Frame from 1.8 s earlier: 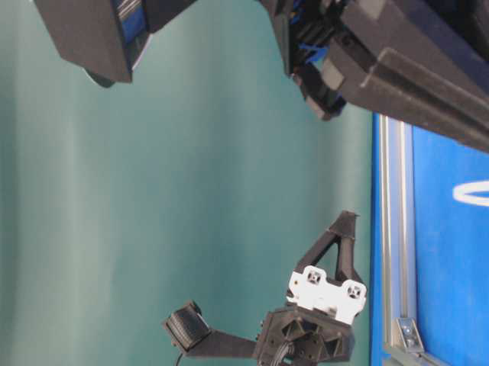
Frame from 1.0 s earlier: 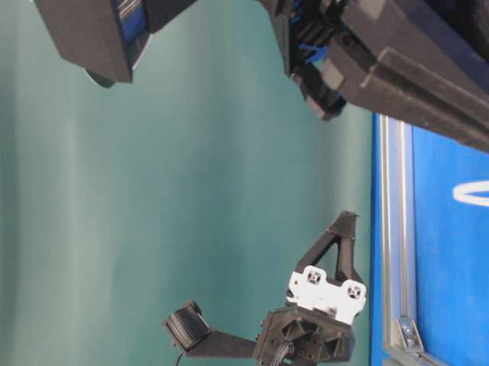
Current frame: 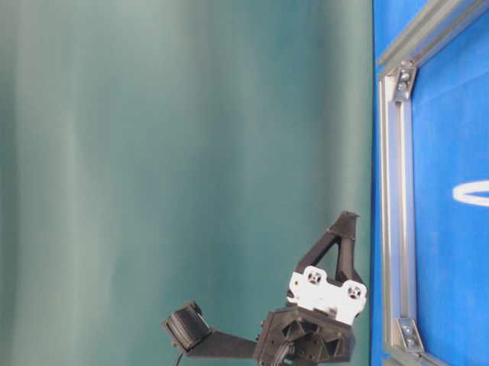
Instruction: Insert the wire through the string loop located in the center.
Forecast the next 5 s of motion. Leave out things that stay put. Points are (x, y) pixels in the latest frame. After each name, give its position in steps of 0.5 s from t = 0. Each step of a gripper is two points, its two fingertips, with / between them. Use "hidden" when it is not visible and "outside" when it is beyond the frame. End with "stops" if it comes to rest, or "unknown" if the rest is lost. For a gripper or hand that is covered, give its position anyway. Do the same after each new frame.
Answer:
black USB wire: hidden hidden (453, 115) (454, 115) (455, 115) (457, 115) (459, 115) (465, 135) (474, 168) (482, 200) (484, 206)
left gripper: (355, 214)/(346, 212) (355, 214)/(346, 212) (355, 214)/(346, 212) (355, 214)/(346, 212) (355, 214)/(346, 212) (355, 214)/(346, 212) (355, 214)/(346, 212) (355, 217)/(347, 214) (357, 220)/(348, 218) (358, 224)/(349, 221) (398, 236)/(387, 231)
right gripper: outside outside (454, 55)/(444, 62) (456, 56)/(445, 63) (457, 56)/(446, 63) (458, 56)/(447, 63) (459, 56)/(449, 63) (466, 82)/(456, 89) (477, 125)/(467, 130) (487, 168)/(478, 172) (487, 175)/(480, 178)

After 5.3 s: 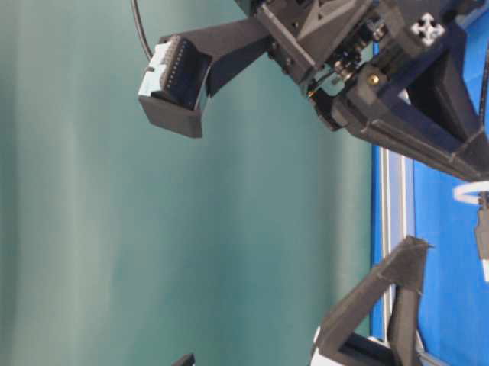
left gripper: (426, 244)/(413, 238) (443, 252)/(414, 236) (457, 255)/(421, 236) (481, 241)/(462, 232) (487, 235)/(481, 230) (487, 235)/(481, 230) (487, 234)/(482, 230) (487, 231)/(482, 231) (487, 230)/(482, 231) (487, 242)/(486, 241) (487, 258)/(487, 255)
right gripper: (487, 175)/(480, 178) (487, 175)/(480, 178) (487, 175)/(480, 178) (487, 175)/(480, 178) (487, 175)/(480, 178) (487, 175)/(480, 178) (487, 174)/(480, 178) (487, 174)/(482, 178) (487, 174)/(484, 178) (487, 168)/(476, 179) (487, 158)/(465, 179)

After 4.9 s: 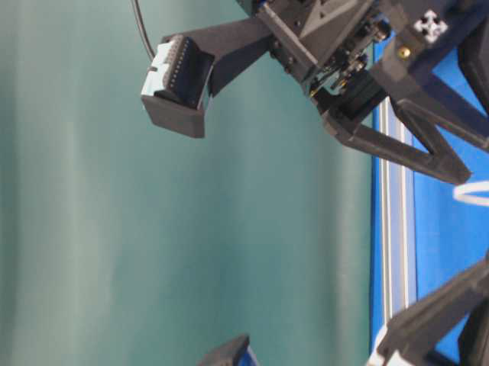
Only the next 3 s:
right gripper: (487, 159)/(465, 179) (487, 155)/(468, 178) (487, 153)/(470, 177) (487, 151)/(472, 176) (487, 149)/(474, 175) (471, 150)/(423, 172) (400, 141)/(363, 164)

